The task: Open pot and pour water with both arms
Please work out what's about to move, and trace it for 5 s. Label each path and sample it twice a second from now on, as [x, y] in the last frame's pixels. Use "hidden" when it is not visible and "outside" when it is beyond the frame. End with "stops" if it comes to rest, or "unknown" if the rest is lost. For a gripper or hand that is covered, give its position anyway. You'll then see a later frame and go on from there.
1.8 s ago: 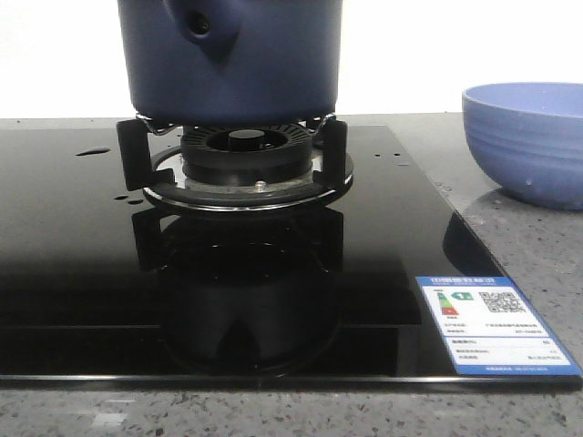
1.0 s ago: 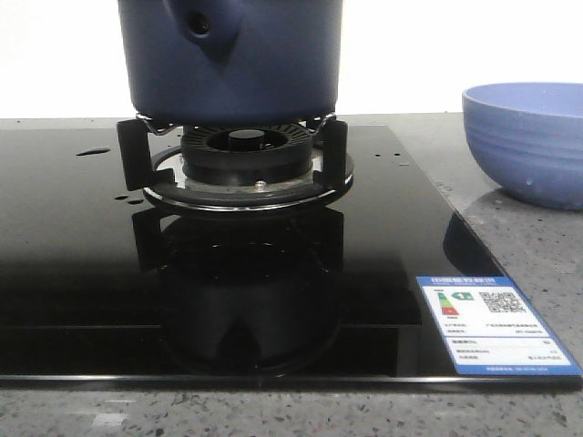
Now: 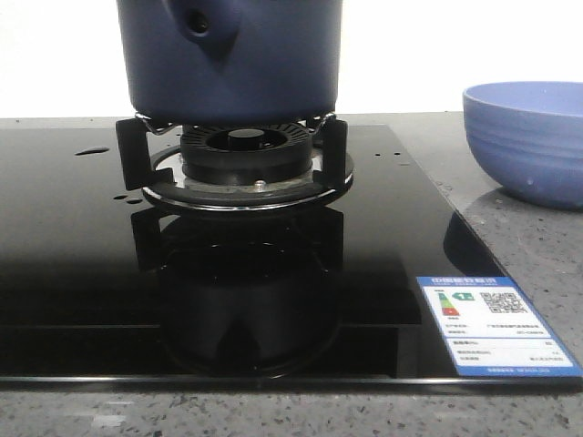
light blue ribbed bowl: [543, 145] [543, 145] [543, 145] [543, 145] [543, 145] [543, 145] [543, 145] [543, 145] [543, 145] [523, 92] [504, 39]

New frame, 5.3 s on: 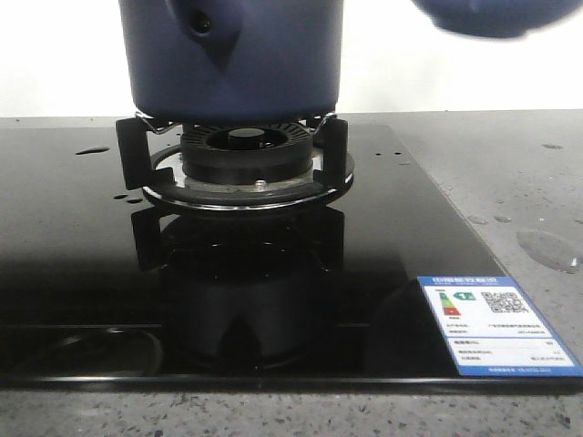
light blue ribbed bowl: [492, 7] hidden hidden hidden hidden hidden hidden hidden hidden hidden [557, 97]

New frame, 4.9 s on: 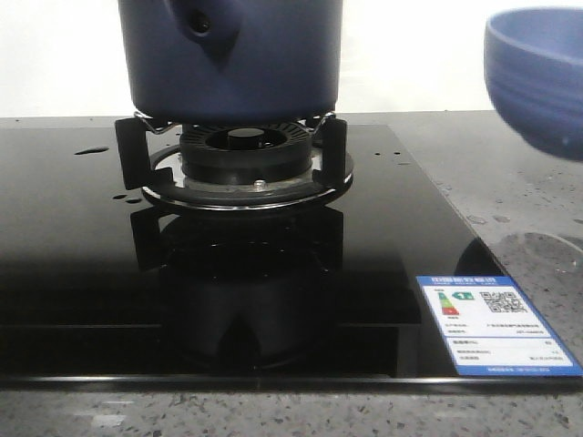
light blue ribbed bowl: [558, 82] [553, 134] [548, 145] stops

